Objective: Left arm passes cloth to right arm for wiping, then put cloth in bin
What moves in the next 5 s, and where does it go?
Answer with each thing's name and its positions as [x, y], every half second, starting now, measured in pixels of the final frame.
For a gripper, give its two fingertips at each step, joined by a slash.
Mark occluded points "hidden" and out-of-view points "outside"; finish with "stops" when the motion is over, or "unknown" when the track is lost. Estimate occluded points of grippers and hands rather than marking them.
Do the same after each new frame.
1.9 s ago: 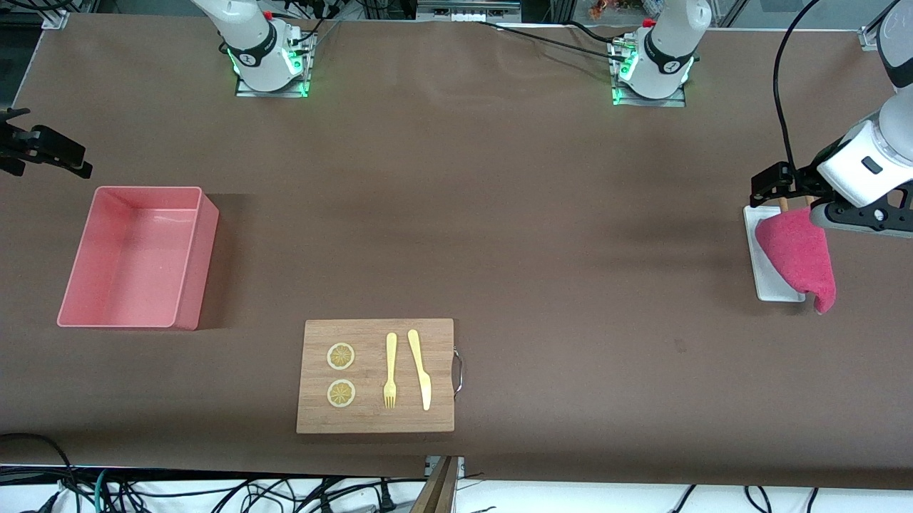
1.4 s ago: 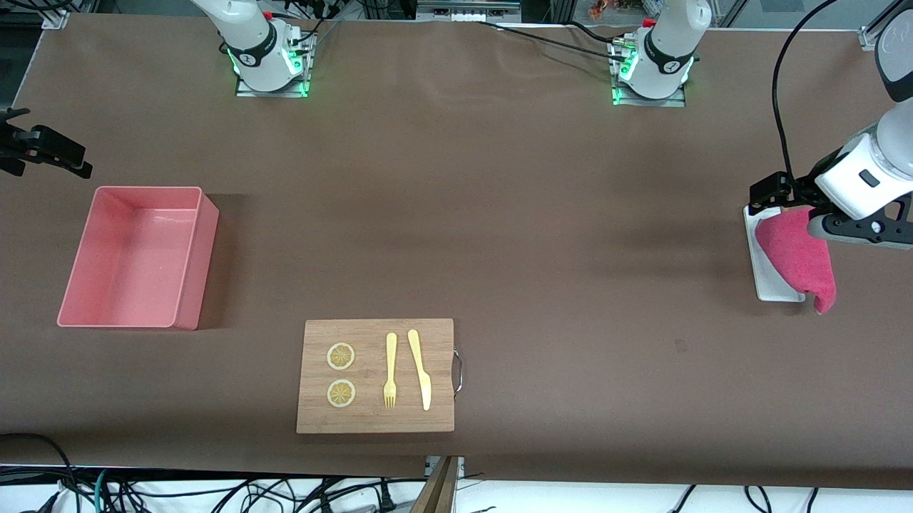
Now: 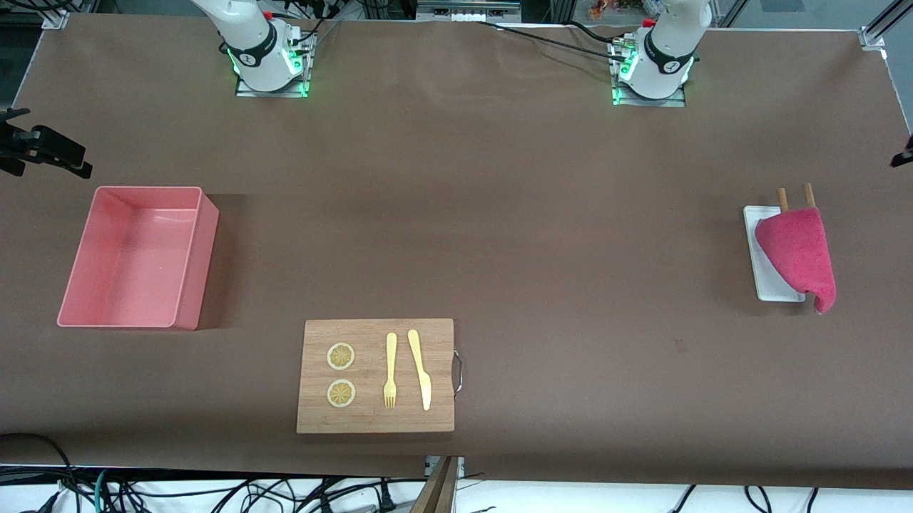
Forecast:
pink cloth: [800, 252] [800, 252] [800, 252] [800, 252] [800, 252] [800, 252] [800, 252] [819, 243] [847, 232] [780, 232] [705, 234]
robot's left gripper: [895, 164]/outside [911, 153]/outside [861, 181]/[881, 218] [826, 194]/[847, 227] [805, 206]/[822, 236] [800, 222]/[809, 237] [812, 230]/[812, 231] [880, 218]/[880, 219] outside [898, 176]/[899, 176] [766, 186]/[767, 186]
robot's right gripper: [25, 170]/[87, 173] [24, 170]/[87, 173] [24, 171]/[86, 174] [24, 171]/[86, 174] [24, 171]/[86, 174] [25, 173]/[88, 175] [28, 177]/[90, 179] [48, 195]/[107, 196] [98, 209]/[150, 215] [195, 221]/[230, 244] [275, 231]/[298, 265]

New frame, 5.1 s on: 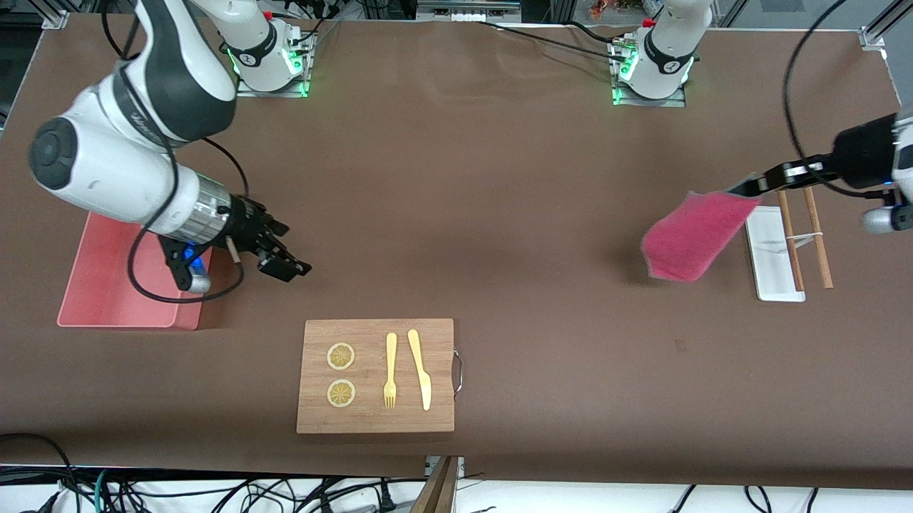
pink cloth: [695, 234] [585, 250] [489, 265] [470, 281] [468, 286] [468, 286] [470, 286] stops
robot's left gripper: [748, 189]/[748, 189] [601, 214]/[602, 213] [489, 236]/[489, 235] [459, 254]/[460, 253] [461, 255]/[461, 255] [462, 256]/[462, 255] [463, 257]/[463, 256] [464, 258]/[464, 257] [464, 258]/[464, 257] [464, 258]/[464, 257] [476, 269]/[476, 262]
robot's right gripper: [285, 234]/[306, 270] [362, 254]/[371, 295] [411, 256]/[415, 297] [430, 248]/[434, 289] [432, 261]/[434, 283] [431, 258]/[433, 292] [442, 262]/[444, 285] [445, 276]/[445, 276] stops

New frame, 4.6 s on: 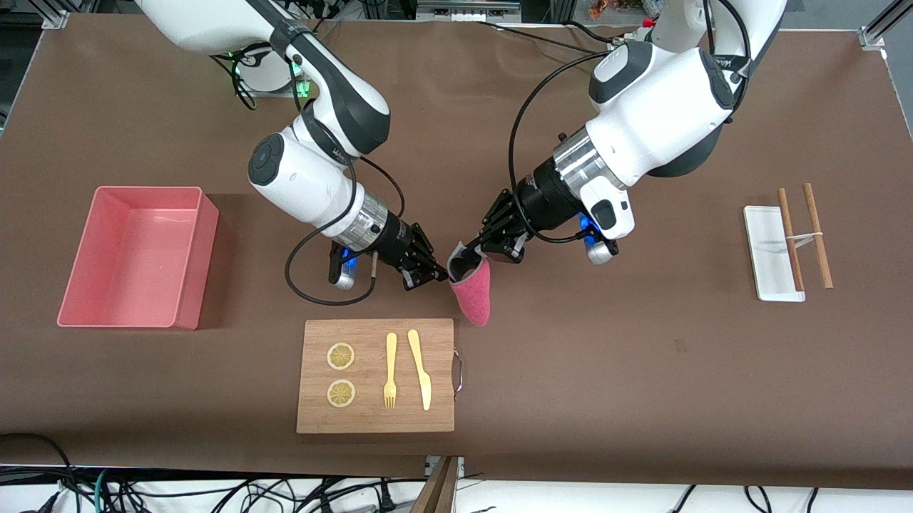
pink cloth: [471, 286] [475, 293] [452, 296] [460, 256] [443, 222] [416, 229] [348, 235] [300, 241] [308, 241] [329, 243] [363, 248]
robot's left gripper: [464, 258]/[464, 257] [481, 274]/[482, 259] [505, 282]/[517, 242] [536, 256]/[570, 230] [543, 236]/[586, 223] [600, 197]/[651, 201] [611, 177]/[661, 195] [600, 151]/[647, 176] [648, 171]/[700, 191] [689, 196]/[746, 210] [706, 209]/[764, 220]
robot's right gripper: [444, 277]/[444, 278] [444, 277]/[444, 278] [450, 270]/[450, 271] [456, 213]/[456, 214] [414, 175]/[415, 175] [356, 201]/[357, 201] [271, 226]/[272, 227] [218, 235]/[219, 235] [245, 246]/[246, 246] [327, 247]/[327, 247] [406, 240]/[406, 240]

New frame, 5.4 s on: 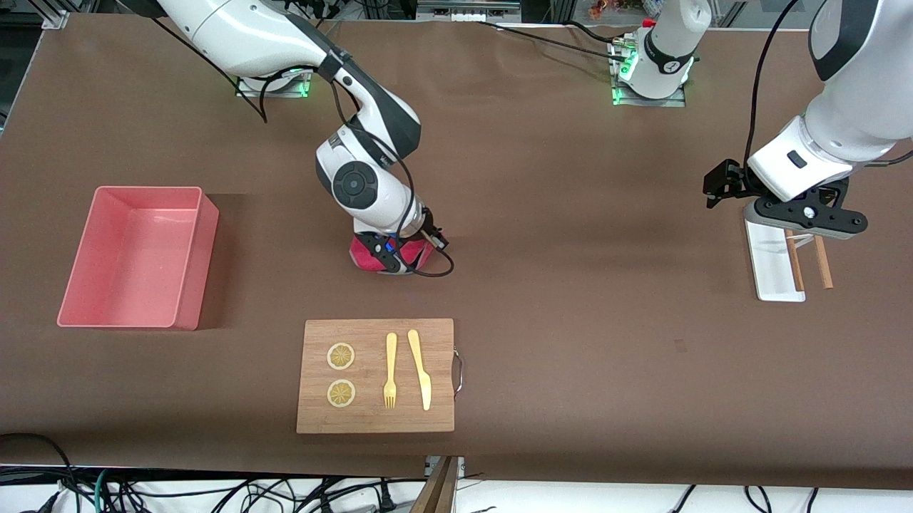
pink cloth: [388, 252] [413, 250] [406, 250] [351, 252] [303, 259] [195, 241] [127, 205] [129, 229] [144, 251] [160, 261] [164, 264]
robot's left gripper: [712, 203]/[770, 214] [710, 202]/[767, 213] [711, 193]/[767, 204] [712, 181]/[769, 192] [723, 181]/[780, 191] [722, 181]/[779, 190] [721, 181]/[778, 190] [719, 181]/[776, 190] [717, 181]/[774, 190] [708, 180]/[765, 188] [707, 179]/[764, 188]
robot's right gripper: [437, 237]/[437, 237] [465, 233]/[466, 233] [387, 239]/[388, 239] [284, 250]/[285, 250] [229, 253]/[229, 253] [145, 201]/[145, 201] [30, 174]/[31, 174] [9, 190]/[10, 190] [82, 238]/[83, 238] [125, 262]/[125, 262] [121, 267]/[137, 266]

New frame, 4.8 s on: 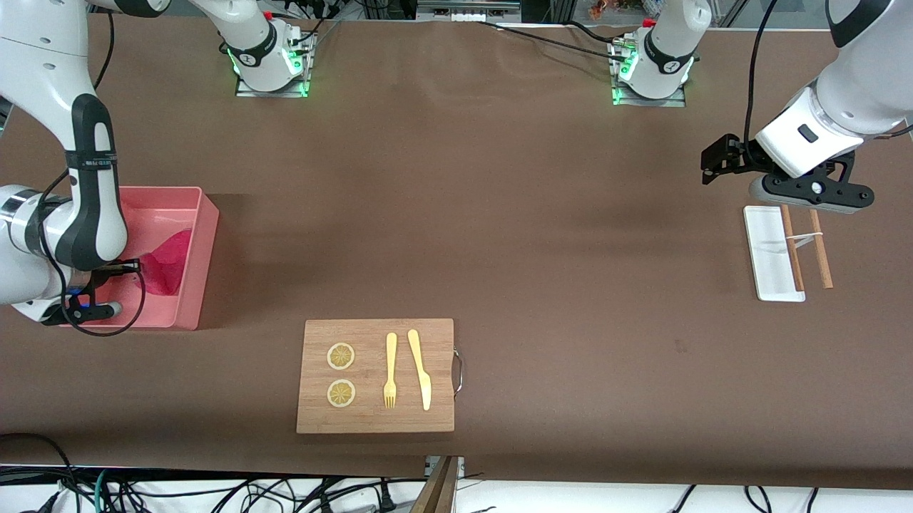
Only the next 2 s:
robot's right gripper: [130, 266]/[133, 266] [89, 254]/[124, 250] [63, 204]/[117, 202] [74, 175]/[134, 173] [56, 154]/[119, 153]

